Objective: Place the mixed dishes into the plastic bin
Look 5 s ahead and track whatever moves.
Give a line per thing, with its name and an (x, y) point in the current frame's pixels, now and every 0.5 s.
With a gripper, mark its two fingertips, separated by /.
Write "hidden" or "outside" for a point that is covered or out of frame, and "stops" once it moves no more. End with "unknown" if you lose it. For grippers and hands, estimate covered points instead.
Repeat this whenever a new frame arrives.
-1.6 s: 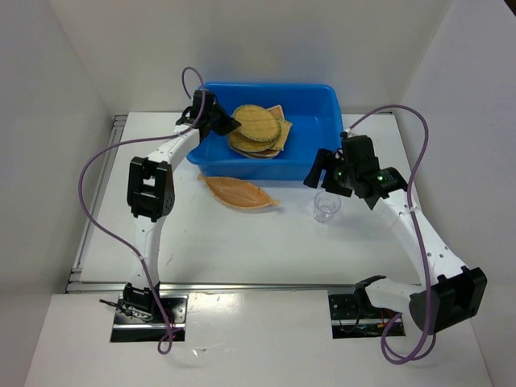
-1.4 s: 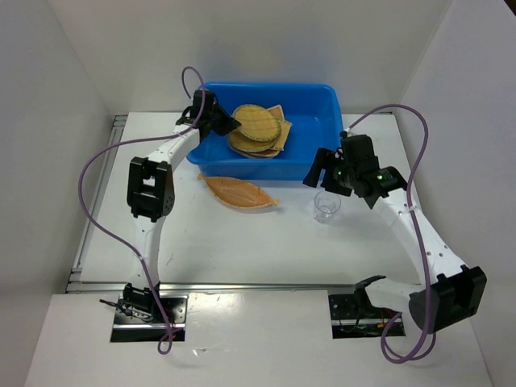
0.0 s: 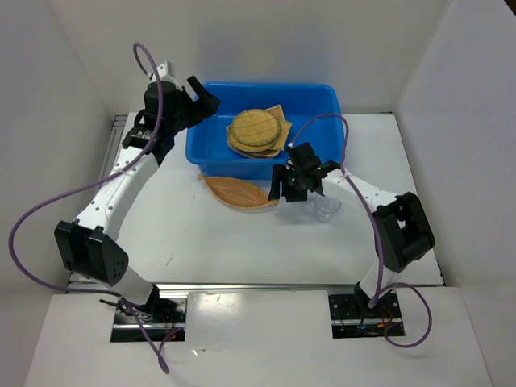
leaf-shaped orange wicker dish: (239, 193) (236, 193) (233, 193) (230, 193) (228, 193) (227, 194) (226, 195) (227, 198) (231, 209) stops
robot's left gripper: (197, 112)/(218, 100) (202, 122)/(223, 111) (203, 122)/(224, 111) (203, 124)/(224, 112) (201, 126)/(222, 113) (199, 126)/(219, 113) (197, 127)/(217, 113) (195, 125)/(215, 111) stops
robot's right gripper: (270, 198)/(287, 199) (271, 198)/(286, 199) (264, 197)/(278, 197) (252, 204)/(263, 203) (251, 200)/(255, 200) (249, 200)/(254, 200) (249, 201)/(252, 201) (252, 204)/(252, 204) (252, 198)/(252, 198) (255, 201)/(255, 201) (251, 195)/(251, 195)

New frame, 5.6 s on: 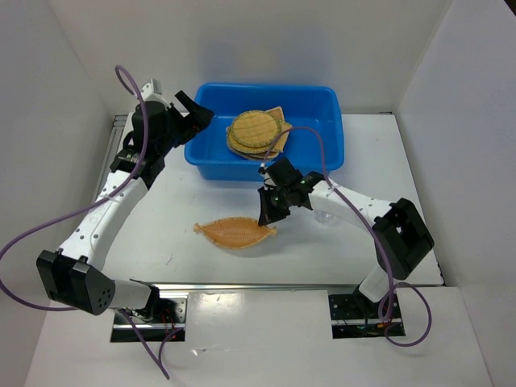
leaf-shaped orange wicker dish: (235, 232) (241, 232) (242, 231) (243, 230) (225, 166) (257, 131) (262, 123) stops
clear plastic cup: (327, 207) (327, 207) hidden hidden (327, 207) (327, 207) (327, 207) (327, 207) (327, 207) (320, 207) (312, 206)
robot's left gripper: (191, 126)/(211, 112) (192, 127)/(212, 113) (192, 128)/(212, 114) (192, 127)/(213, 113) (183, 127)/(204, 113) (155, 114)/(179, 99) (153, 115)/(178, 100) (152, 115)/(177, 100) (156, 122)/(182, 109) (171, 129)/(197, 119) (172, 132)/(198, 123)
robot's right gripper: (261, 224)/(261, 224) (268, 238)/(268, 238) (270, 243)/(272, 243) (269, 238)/(269, 238) (255, 173)/(255, 173) (280, 141)/(280, 141) (281, 136)/(282, 136) (293, 123)/(308, 128) (332, 169)/(354, 174) (338, 204)/(349, 206) (331, 211)/(331, 211)

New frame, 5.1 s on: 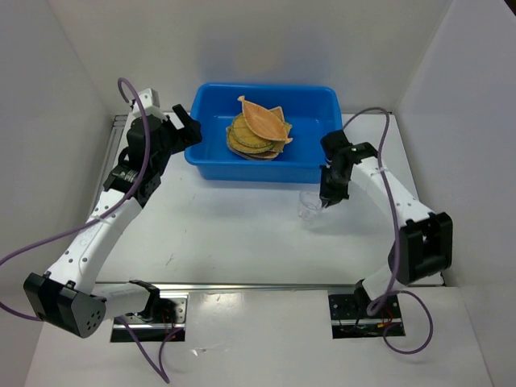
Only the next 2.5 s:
clear plastic cup: (310, 206) (310, 163) (317, 136) (314, 141) (310, 147) (308, 149)
robot's left gripper: (171, 132)/(198, 123) (173, 134)/(199, 124) (173, 135)/(200, 126) (175, 136)/(201, 128) (175, 137)/(202, 128) (179, 161)/(205, 155)
robot's right gripper: (325, 205)/(325, 205) (311, 121)/(311, 121) (329, 140)/(329, 140) (319, 151)/(320, 151) (313, 133)/(326, 137) (340, 149)/(363, 157)

